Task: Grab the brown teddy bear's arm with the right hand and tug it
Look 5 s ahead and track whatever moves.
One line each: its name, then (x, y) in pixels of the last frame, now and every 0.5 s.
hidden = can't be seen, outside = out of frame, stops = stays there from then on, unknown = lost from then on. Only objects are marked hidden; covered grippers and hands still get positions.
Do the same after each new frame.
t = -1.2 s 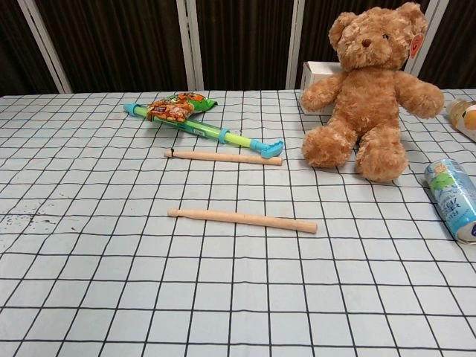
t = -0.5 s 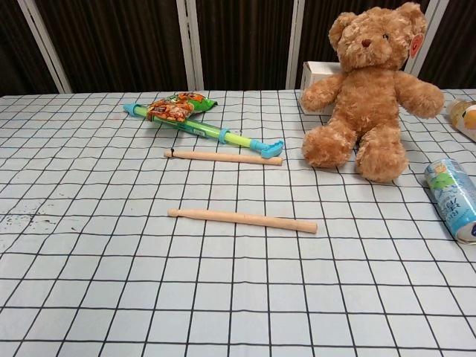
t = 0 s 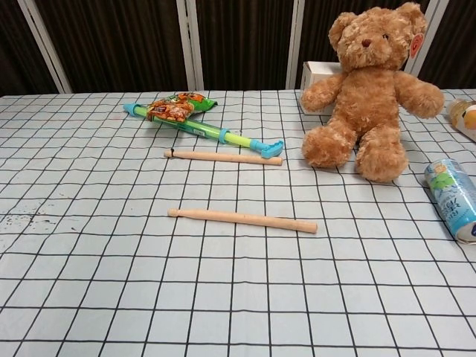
robot's right hand: outside outside (445, 98) (443, 99) (428, 97) (421, 92) (431, 98) (424, 97) (431, 97) (435, 95) (435, 91)

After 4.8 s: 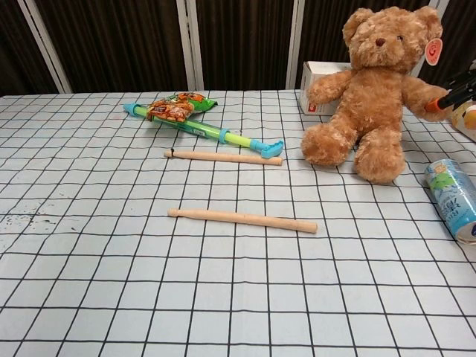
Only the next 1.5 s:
robot's right hand: (437, 95) (434, 98) (426, 91) (445, 92)

